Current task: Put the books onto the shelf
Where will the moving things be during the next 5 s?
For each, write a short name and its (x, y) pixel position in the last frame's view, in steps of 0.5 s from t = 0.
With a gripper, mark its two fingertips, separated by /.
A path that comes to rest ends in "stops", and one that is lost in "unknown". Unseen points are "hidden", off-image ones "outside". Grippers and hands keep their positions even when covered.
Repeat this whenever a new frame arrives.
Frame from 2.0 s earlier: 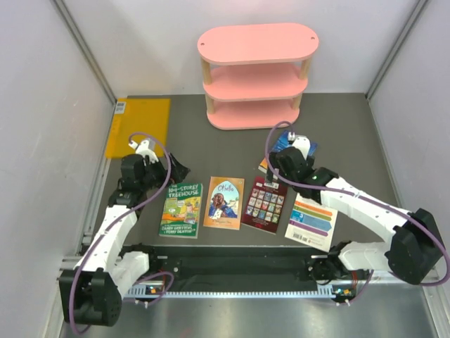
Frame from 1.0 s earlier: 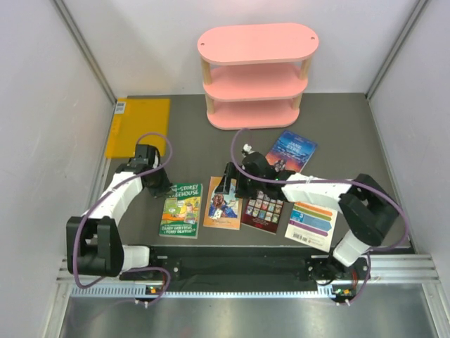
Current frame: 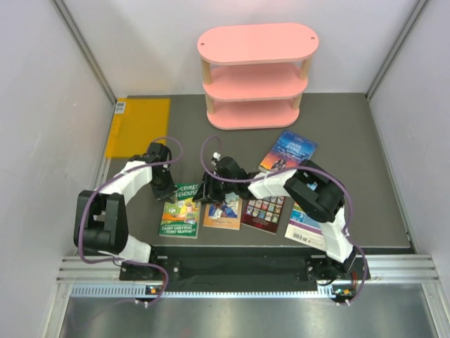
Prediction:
green Treehouse book: (181, 210) (181, 210) (179, 209) (178, 201) (188, 163) (188, 155) (190, 152) (193, 152) (202, 149) (216, 144) (230, 139)
robot's left gripper: (174, 202)/(174, 202) (174, 202)/(174, 202) (173, 202)/(173, 202) (154, 186)/(170, 182) (148, 176)/(167, 167) (161, 186)/(179, 174) (165, 188)/(179, 174) (172, 177)/(180, 166) (181, 169)/(183, 167) (194, 165)/(196, 162) (213, 153)/(214, 151)
robot's right gripper: (193, 201)/(200, 202) (191, 201)/(196, 202) (186, 201)/(189, 202) (183, 196)/(185, 197) (199, 151)/(200, 152) (197, 146)/(198, 146) (201, 147)/(202, 148) (201, 145)/(201, 146) (205, 146)/(206, 147) (219, 143)/(221, 146) (239, 143)/(242, 146)

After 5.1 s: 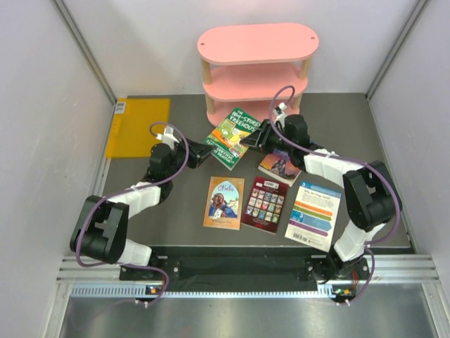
green Treehouse book: (233, 138) (239, 132) (244, 130) (247, 135) (250, 139) (246, 142) (243, 146) (248, 128) (244, 108) (241, 89) (242, 78)
robot's left gripper: (214, 149)/(216, 147) (220, 142)/(221, 140) (225, 140)/(227, 138) (227, 141)/(229, 139) (231, 145)/(234, 143) (233, 149)/(236, 147) (223, 149)/(226, 147) (226, 135)/(229, 133) (220, 110)/(221, 107) (223, 104)/(223, 100) (230, 91)/(230, 88)
robot's right gripper: (240, 143)/(244, 145) (245, 137)/(246, 138) (250, 136)/(251, 137) (252, 137)/(253, 138) (254, 148)/(258, 150) (259, 154)/(263, 157) (260, 161)/(265, 164) (266, 179)/(272, 183) (265, 188)/(271, 192) stops

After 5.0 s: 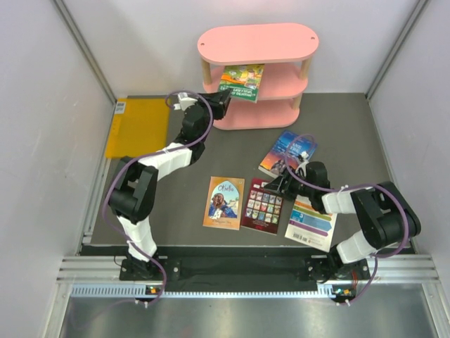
green Treehouse book: (242, 77) (231, 75) stops
robot's left gripper: (229, 92)/(229, 89) (223, 95)/(223, 92) (223, 96)/(223, 93) (222, 83)/(219, 74) (226, 86)/(221, 70) (214, 90)/(209, 74) (216, 92)/(210, 76) (219, 94)/(215, 78) (221, 94)/(218, 77) (223, 98)/(221, 81) (215, 97)/(213, 81)

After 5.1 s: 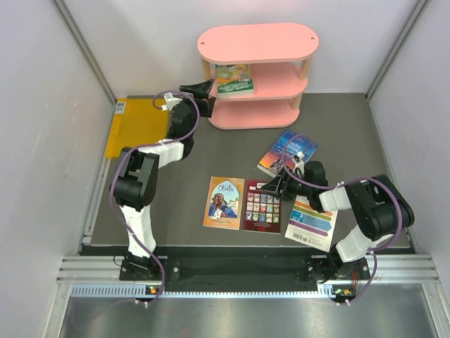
orange Othello book: (224, 203) (224, 203) (224, 203) (224, 203) (224, 203) (224, 203) (224, 203) (222, 201) (220, 199) (218, 194) (217, 167)
robot's left gripper: (213, 97)/(211, 80) (209, 114)/(210, 98) (199, 140)/(213, 130) (203, 179)/(203, 179) (212, 201)/(212, 201) (211, 207)/(211, 207) (211, 208)/(211, 208) (211, 208)/(211, 208) (209, 207)/(214, 207) (185, 191)/(210, 189) (180, 194)/(200, 187)
robot's right gripper: (261, 189)/(266, 192) (262, 189)/(267, 192) (266, 188)/(273, 191) (255, 202)/(263, 203) (236, 202)/(244, 203) (231, 200)/(238, 201) (237, 203)/(245, 204) (229, 202)/(237, 203) (228, 202)/(228, 202) (224, 194)/(224, 194) (224, 168)/(224, 168)

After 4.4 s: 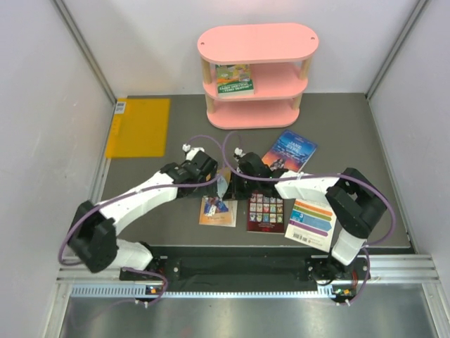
orange Othello book: (219, 198) (217, 168) (215, 167) (218, 166) (214, 155) (220, 138) (227, 113) (228, 92) (235, 78) (238, 68) (236, 64)
robot's left gripper: (187, 195)/(211, 193) (179, 194)/(201, 188) (189, 192)/(205, 183) (201, 184)/(201, 184) (201, 176)/(201, 176) (206, 156)/(206, 156) (216, 134)/(216, 134) (218, 108)/(218, 108) (226, 94)/(226, 94) (225, 85)/(225, 85) (227, 79)/(227, 79)
robot's right gripper: (225, 198)/(225, 198) (225, 169)/(225, 169) (222, 168)/(222, 168) (224, 167)/(224, 167) (225, 170)/(227, 172) (232, 184)/(235, 186) (241, 197)/(244, 198) (241, 197)/(244, 199) stops

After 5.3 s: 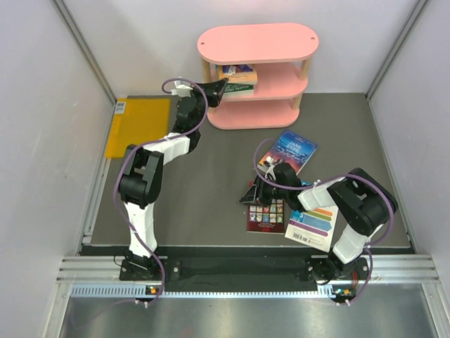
robot's left gripper: (226, 79)/(226, 79) (227, 86)/(227, 83) (223, 85)/(223, 84) (222, 85)/(222, 84) (223, 87)/(223, 72) (217, 84)/(225, 68) (218, 88)/(230, 72) (220, 87)/(233, 73) (218, 88)/(233, 75) (205, 99)/(222, 87) (194, 130)/(213, 122)

